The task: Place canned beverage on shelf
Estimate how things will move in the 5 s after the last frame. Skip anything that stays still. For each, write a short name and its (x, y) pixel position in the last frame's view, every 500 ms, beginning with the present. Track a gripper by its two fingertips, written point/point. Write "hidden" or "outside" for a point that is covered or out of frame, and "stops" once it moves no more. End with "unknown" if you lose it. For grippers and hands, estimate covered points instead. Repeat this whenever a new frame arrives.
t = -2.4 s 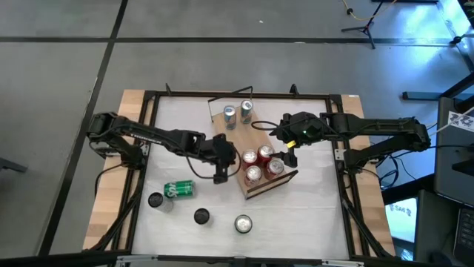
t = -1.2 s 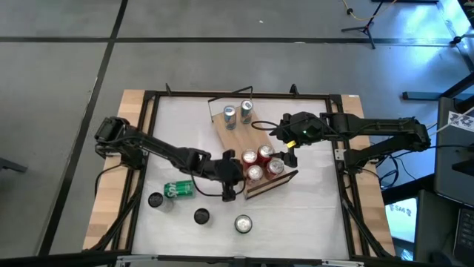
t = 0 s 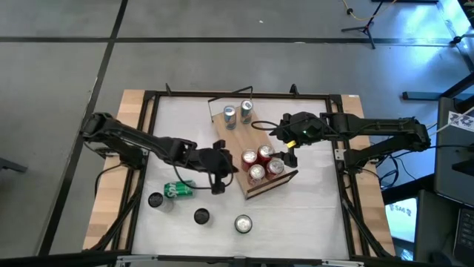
robot's left gripper: (239, 171)/(239, 171) (226, 164)/(226, 164) (214, 172)/(214, 174) (202, 167)/(203, 178) (197, 165)/(199, 178) (195, 167)/(197, 180) (194, 168)/(196, 182) (195, 167)/(197, 182) (190, 168)/(192, 187) (179, 174)/(183, 192) (175, 177)/(179, 195)

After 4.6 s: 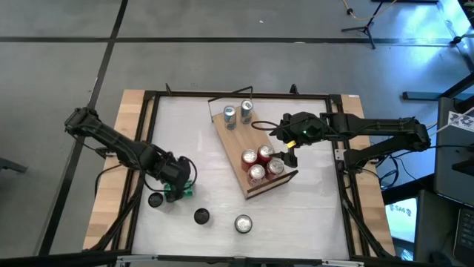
green soda can: (179, 189) (179, 189) (179, 189) (179, 188) (178, 186) (177, 186) (178, 184) (179, 183) (179, 181) (177, 179) (175, 177)
robot's left gripper: (177, 174)/(182, 192) (176, 178)/(180, 196) (178, 179)/(182, 196) (179, 180)/(183, 197) (182, 176)/(186, 193) (183, 175)/(187, 191) (183, 176)/(187, 189) (183, 175)/(188, 186) (181, 176)/(189, 183) (172, 178)/(185, 178) (171, 182)/(185, 180)

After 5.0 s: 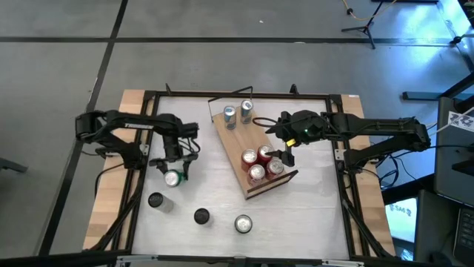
robot's left gripper: (171, 182)/(185, 180) (171, 185)/(186, 182) (169, 186)/(184, 184) (169, 185)/(184, 183) (169, 185)/(184, 183) (169, 185)/(184, 183) (169, 184)/(184, 183) (168, 183)/(186, 182) (174, 178)/(191, 176) (182, 166)/(198, 164) (189, 145)/(202, 143)

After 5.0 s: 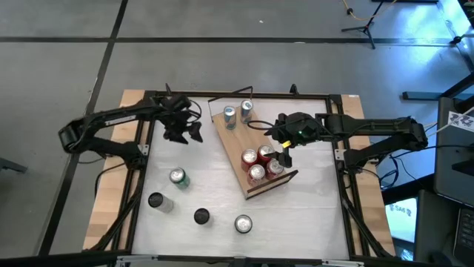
robot's left gripper: (189, 145)/(202, 143) (186, 132)/(198, 133) (186, 136)/(198, 143) (190, 135)/(201, 146) (197, 144)/(205, 154) (200, 144)/(207, 154) (207, 161)/(213, 176) (174, 170)/(191, 179) (161, 175)/(182, 181) (168, 173)/(187, 179) (169, 172)/(188, 179)

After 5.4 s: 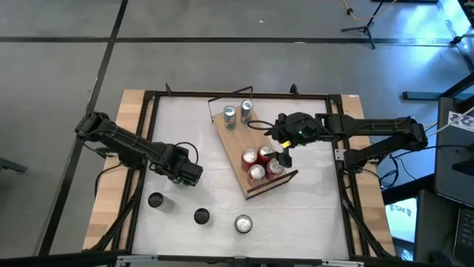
green soda can: (179, 178) hidden hidden hidden hidden (196, 173) (201, 172) (201, 172) (201, 167) hidden hidden
robot's left gripper: (170, 173)/(186, 179) (174, 171)/(185, 179) (187, 163)/(193, 175) (196, 157)/(196, 170) (200, 157)/(197, 170) (200, 157)/(197, 170) (202, 157)/(199, 172) (202, 155)/(199, 173) (208, 153)/(207, 171) (198, 148)/(207, 162) (189, 158)/(203, 169)

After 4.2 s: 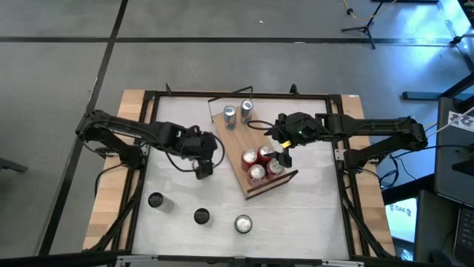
green soda can: (201, 165) hidden hidden hidden hidden hidden hidden hidden hidden hidden (212, 172)
robot's left gripper: (209, 147)/(213, 164) (190, 152)/(202, 164) (190, 160)/(203, 171) (191, 159)/(203, 172) (192, 156)/(206, 167) (194, 156)/(207, 167) (193, 159)/(206, 169) (191, 159)/(204, 170) (195, 161)/(205, 170) (202, 159)/(206, 171) (215, 155)/(214, 169)

